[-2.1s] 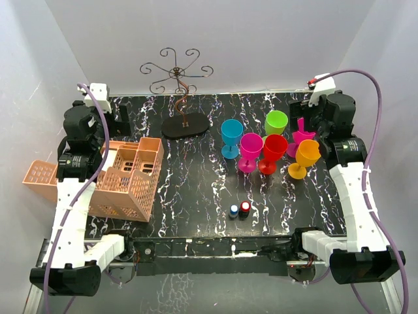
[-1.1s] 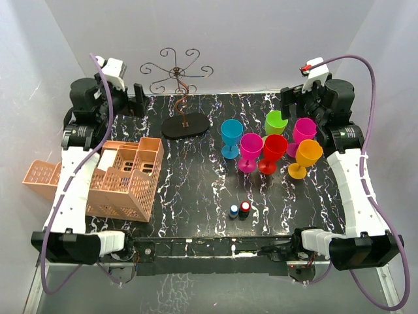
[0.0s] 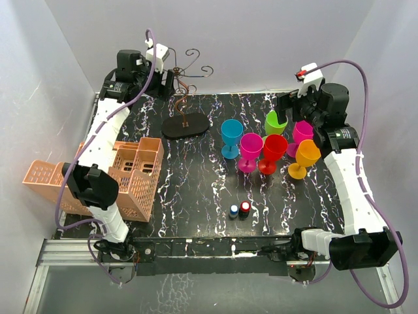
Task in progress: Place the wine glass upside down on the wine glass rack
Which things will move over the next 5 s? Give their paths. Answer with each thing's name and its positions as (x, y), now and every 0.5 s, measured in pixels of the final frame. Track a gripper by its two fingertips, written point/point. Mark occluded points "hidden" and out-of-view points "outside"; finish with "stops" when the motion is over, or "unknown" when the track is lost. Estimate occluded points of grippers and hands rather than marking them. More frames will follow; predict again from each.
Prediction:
copper wire wine glass rack: (180, 96) (181, 96) (186, 99) (191, 109) (190, 116) (191, 119) stops
blue wine glass: (231, 137) (231, 137) (231, 137) (231, 137) (231, 137) (231, 137) (231, 137) (231, 137) (231, 137) (233, 134) (239, 117)
robot's left gripper: (159, 84)/(174, 91) (162, 84)/(173, 89) (170, 86)/(181, 91) (171, 96)/(183, 101) (168, 105)/(179, 111) (168, 110)/(179, 116) (175, 112)/(185, 117) (174, 112)/(182, 115) (167, 105)/(181, 113) (148, 96)/(170, 109) (132, 93)/(158, 104)
robot's right gripper: (275, 107)/(300, 97) (274, 108)/(299, 99) (273, 109)/(298, 99) (272, 109)/(296, 99) (265, 120)/(287, 108) (248, 128)/(265, 116) (239, 124)/(255, 115) (232, 121)/(245, 115) (234, 126)/(241, 122) (237, 126)/(241, 124) (244, 107)/(245, 107)

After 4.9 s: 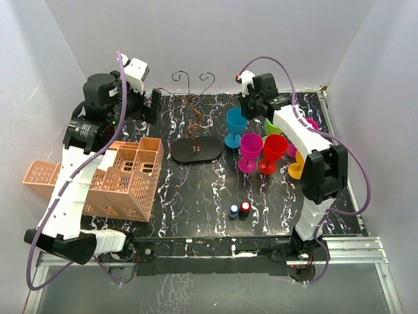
blue wine glass: (236, 126) (253, 81) (268, 53) (242, 64) (230, 64) (228, 66) (211, 66) (153, 46) (130, 57) (150, 73) (165, 82)
robot's left gripper: (136, 94)/(162, 106) (119, 90)/(147, 95) (144, 77)/(166, 84) (178, 70)/(194, 76) (191, 72)/(201, 72) (199, 78)/(201, 78) (190, 74)/(191, 74) (112, 42)/(114, 42) (98, 47)/(99, 47) (136, 60)/(136, 61) (155, 65)/(155, 66)
robot's right gripper: (242, 114)/(244, 113) (263, 70)/(265, 70) (288, 41)/(290, 40) (257, 52)/(258, 51) (247, 51)/(248, 50) (245, 52)/(246, 51) (239, 61)/(258, 47) (251, 63)/(276, 45) (249, 98)/(270, 83) (255, 98)/(279, 82) (256, 100)/(279, 85)

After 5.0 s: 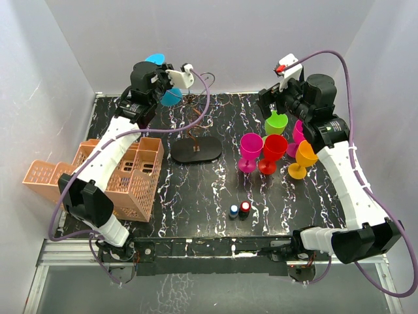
blue wine glass: (165, 82) (171, 88) (175, 88) (184, 90) (191, 86) (187, 81) (184, 86) (179, 94) (180, 97) (175, 99) (175, 98)
robot's left gripper: (154, 65)/(154, 66) (161, 70)/(162, 71) (167, 68)/(168, 69) (175, 70)/(176, 71) (182, 69)/(182, 70) (176, 64)/(176, 65) (173, 69)/(174, 70) (171, 73)/(172, 76) (168, 69)/(171, 77) (161, 71)/(167, 85) (156, 73)/(164, 89)
robot's right gripper: (256, 100)/(279, 85) (256, 100)/(280, 85) (257, 100)/(281, 85) (257, 101)/(280, 86) (258, 100)/(281, 86) (258, 100)/(281, 86) (257, 101)/(281, 86) (258, 101)/(281, 87) (258, 103)/(281, 89) (258, 103)/(281, 88) (260, 112)/(281, 96)

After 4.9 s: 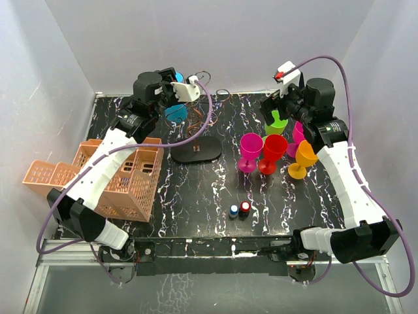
pink wine glass: (250, 152) (250, 152) (250, 152) (250, 152) (248, 146) (251, 126) (251, 105) (250, 83) (246, 66) (238, 47) (227, 42)
robot's left gripper: (158, 72)/(165, 88) (141, 65)/(157, 83) (130, 66)/(153, 88) (130, 68)/(153, 90) (130, 72)/(155, 92) (122, 69)/(151, 86) (115, 62)/(147, 77) (130, 62)/(158, 74) (169, 65)/(188, 73) (183, 59)/(198, 61) (194, 60)/(209, 60)
robot's right gripper: (259, 108)/(281, 93) (259, 128)/(276, 113) (253, 137)/(264, 126) (253, 141)/(258, 136) (253, 137)/(254, 136) (256, 117)/(257, 116) (267, 88)/(268, 87) (277, 61)/(279, 60) (261, 57)/(262, 56) (252, 41)/(253, 40) (247, 30)/(249, 29)

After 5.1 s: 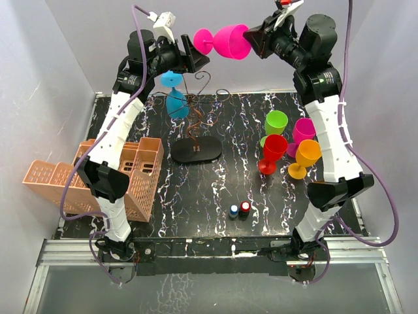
pink wine glass: (224, 42) (221, 49) (220, 52) (220, 52) (219, 54) (218, 56) (198, 46) (179, 37) (167, 34) (177, 48) (187, 61)
robot's left gripper: (194, 59)/(209, 59) (195, 58)/(207, 59) (193, 57)/(204, 58) (193, 56)/(199, 57) (193, 56)/(196, 56) (192, 55)/(195, 55) (191, 54)/(192, 54) (158, 31)/(159, 31) (137, 14)/(138, 14) (167, 13)/(168, 14) (183, 43)/(183, 44)
robot's right gripper: (244, 33)/(245, 32) (238, 40)/(240, 39) (237, 42)/(239, 41) (237, 42)/(238, 41) (237, 42)/(238, 41) (234, 45)/(235, 44) (235, 45)/(237, 43) (235, 55)/(252, 41) (258, 65)/(279, 54) (275, 74)/(296, 66) (279, 78)/(299, 69)

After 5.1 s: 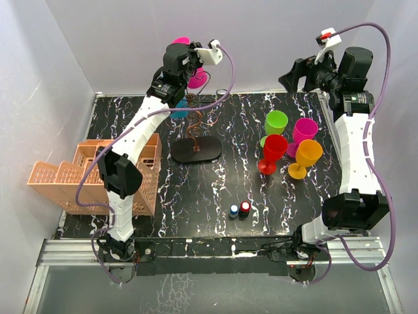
pink wine glass: (190, 65) (194, 71) (195, 79) (198, 87) (201, 88) (204, 89) (209, 90) (213, 91) (214, 91) (212, 91) (210, 91)
robot's left gripper: (185, 45)/(185, 46) (188, 51)/(189, 52) (191, 60)/(192, 61) (195, 67)/(195, 68) (198, 67)/(198, 69) (204, 67)/(204, 69) (209, 70)/(209, 71) (213, 71)/(213, 72) (215, 71)/(215, 72) (211, 71)/(211, 72) (208, 72)/(208, 73)
robot's right gripper: (280, 78)/(299, 70) (283, 80)/(302, 73) (285, 80)/(303, 74) (285, 83)/(303, 77) (288, 82)/(306, 76) (289, 84)/(307, 78) (290, 85)/(307, 79) (292, 84)/(309, 79) (293, 83)/(310, 78) (293, 86)/(309, 81) (294, 86)/(310, 82)

